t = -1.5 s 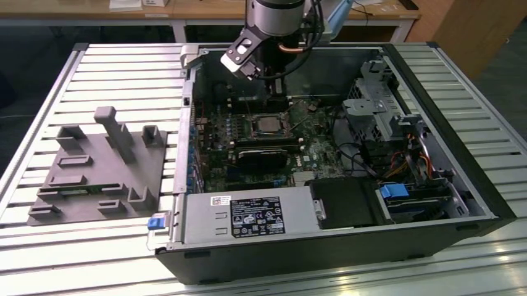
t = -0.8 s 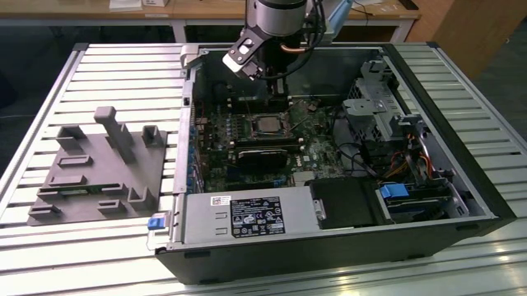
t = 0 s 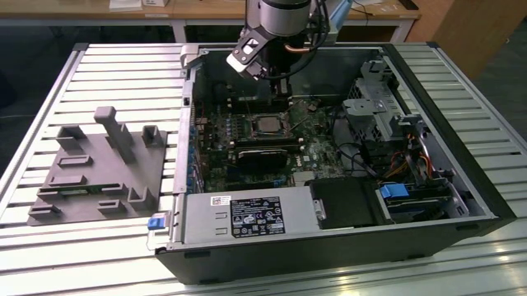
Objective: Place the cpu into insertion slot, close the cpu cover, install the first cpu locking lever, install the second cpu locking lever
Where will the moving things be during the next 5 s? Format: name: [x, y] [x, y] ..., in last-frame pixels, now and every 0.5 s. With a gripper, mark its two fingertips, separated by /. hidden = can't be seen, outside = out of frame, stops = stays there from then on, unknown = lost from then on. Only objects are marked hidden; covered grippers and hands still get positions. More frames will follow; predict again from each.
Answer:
gripper: [275, 111]/[275, 110] [277, 111]/[276, 110] [278, 111]/[278, 110] [279, 110]/[279, 110] [281, 110]/[281, 109] [286, 110]/[286, 109] [289, 110]/[289, 109] [292, 109]/[292, 109] [295, 109]/[295, 109] [298, 109]/[298, 108] [301, 109]/[301, 108]

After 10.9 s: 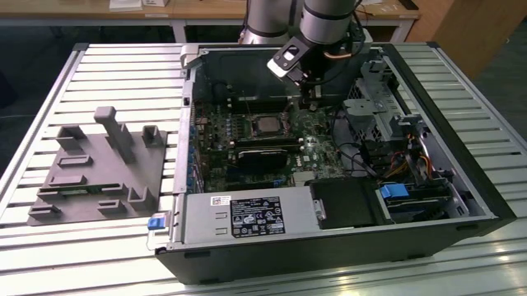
metal cpu locking lever: [293, 123] [290, 122] [288, 122] [285, 122] [283, 122] [282, 123] [281, 123] [279, 124] [277, 125] stops
gripper: [303, 113]/[303, 112] [297, 113]/[297, 112] [291, 114]/[291, 113] [286, 114]/[286, 114] [283, 116]/[283, 116] [280, 118]/[280, 118] [278, 121]/[278, 120] [274, 122]/[274, 121] [271, 123]/[271, 123] [268, 125]/[268, 124] [266, 126]/[266, 125]

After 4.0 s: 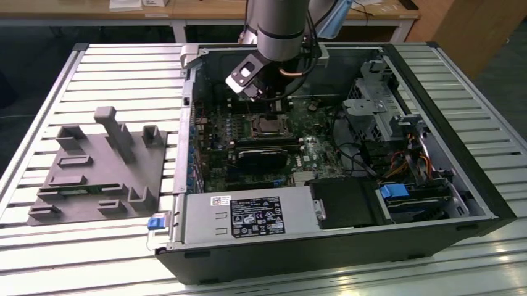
gripper: [271, 123]/[271, 123] [268, 125]/[268, 124] [266, 126]/[266, 125] [264, 126]/[263, 126] [262, 127]/[262, 127] [262, 128]/[262, 128] [262, 128]/[262, 128] [262, 127]/[262, 126] [263, 127]/[263, 126] stops

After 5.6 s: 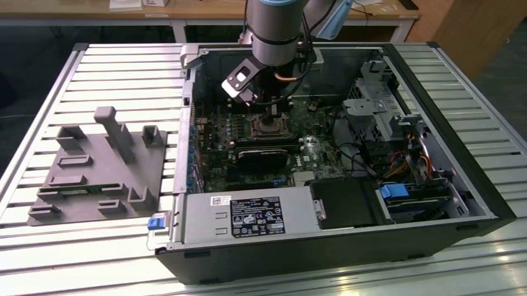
gripper: [268, 126]/[268, 126] [268, 126]/[268, 125] [268, 125]/[268, 124] [268, 123]/[268, 123] [268, 121]/[268, 121] [269, 118]/[268, 118] [269, 114]/[269, 113] [270, 108]/[269, 107] stops

